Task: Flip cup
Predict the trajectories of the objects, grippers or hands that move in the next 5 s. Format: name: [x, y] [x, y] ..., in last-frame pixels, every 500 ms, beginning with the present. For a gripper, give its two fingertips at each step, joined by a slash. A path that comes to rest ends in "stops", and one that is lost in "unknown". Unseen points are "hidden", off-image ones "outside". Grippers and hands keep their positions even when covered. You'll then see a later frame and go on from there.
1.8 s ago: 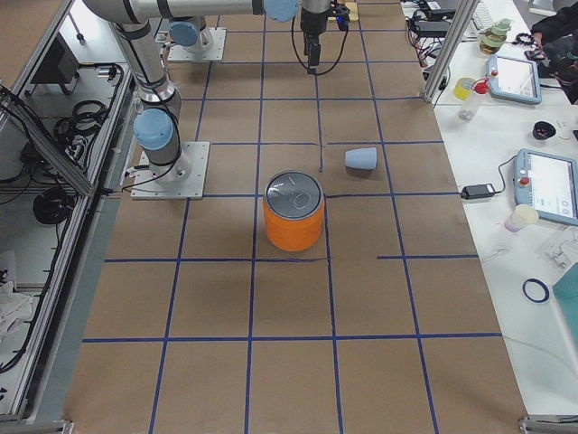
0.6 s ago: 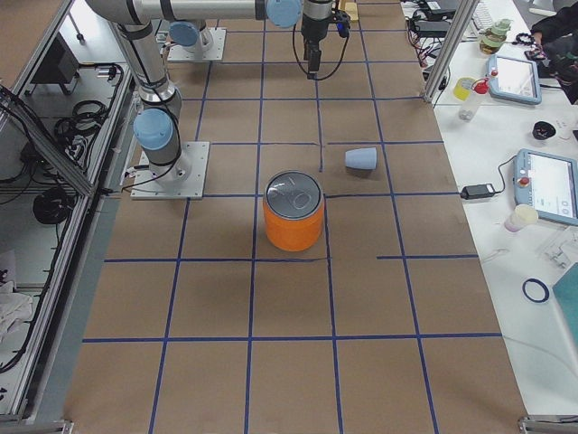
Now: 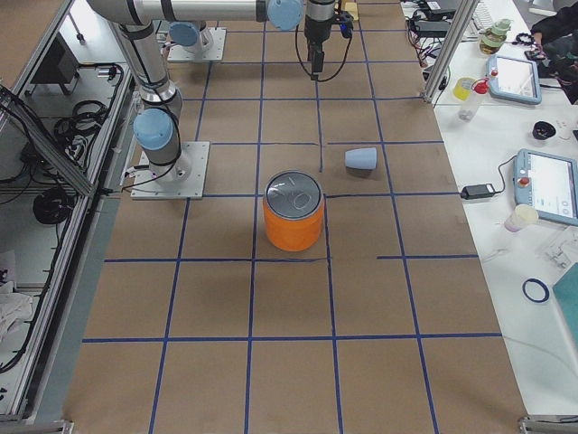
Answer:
light blue cup: [361, 158] [361, 158] [361, 158] [361, 158] [361, 158] [361, 158] [362, 154] [365, 146] [368, 137] [360, 112] [348, 88]
robot's right gripper: [311, 63]/[314, 80] [316, 70]/[318, 87] [335, 89]/[337, 107] [352, 114]/[355, 131] [355, 133]/[358, 151] [358, 147]/[361, 165] [360, 151]/[362, 169] [363, 154]/[365, 171] [369, 144]/[373, 159] [358, 107]/[370, 118] [343, 79]/[359, 83]

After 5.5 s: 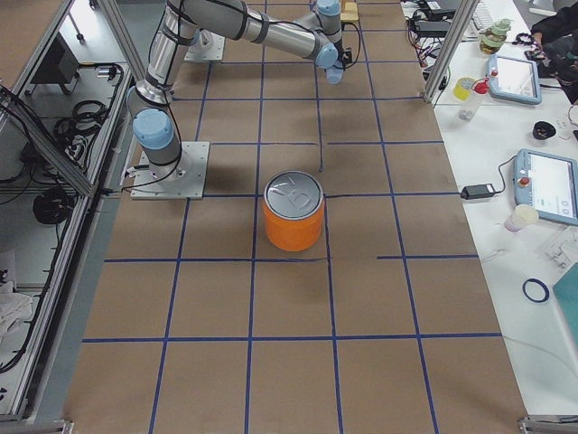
robot's left gripper: outside outside outside outside outside outside outside outside/[323, 2] [328, 33]/[329, 31] [331, 52]/[333, 47] [329, 63]/[332, 57]
robot's right gripper: [327, 71]/[344, 70] [319, 75]/[336, 73] [318, 77]/[334, 74] [318, 78]/[335, 75] [318, 76]/[337, 73] [319, 65]/[340, 64] [320, 64]/[339, 69] [322, 77]/[335, 91] [312, 72]/[317, 89] [317, 78]/[319, 96] [322, 74]/[324, 92]

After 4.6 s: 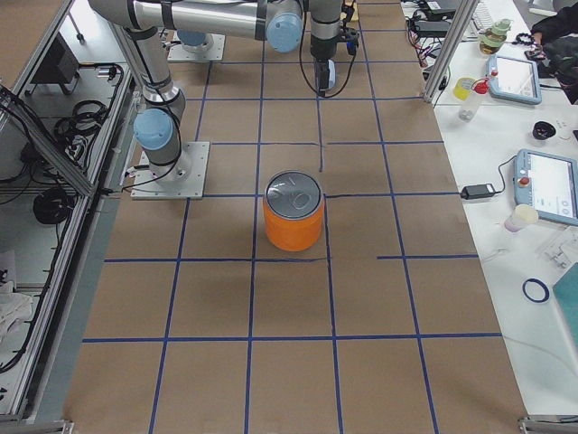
light blue cup: [326, 75] [326, 75] [326, 74] [327, 72] [329, 69] [335, 53] [338, 43] [340, 42] stops
robot's left gripper: [332, 54]/[334, 49] [329, 64]/[331, 58] [328, 67]/[331, 61] [329, 67]/[331, 64] [332, 62]/[332, 61] [339, 47]/[340, 47] [342, 32]/[342, 32] [344, 26]/[344, 27] [347, 31]/[347, 31] [345, 33]/[345, 34] [346, 21]/[346, 28]

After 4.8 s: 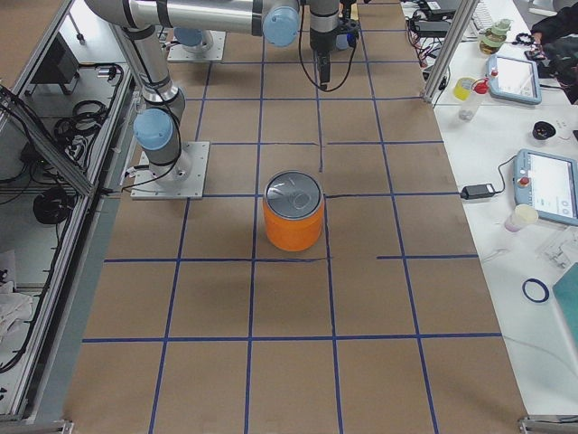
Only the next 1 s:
robot's left gripper: [346, 27]/[346, 32] [340, 7]/[340, 17] outside

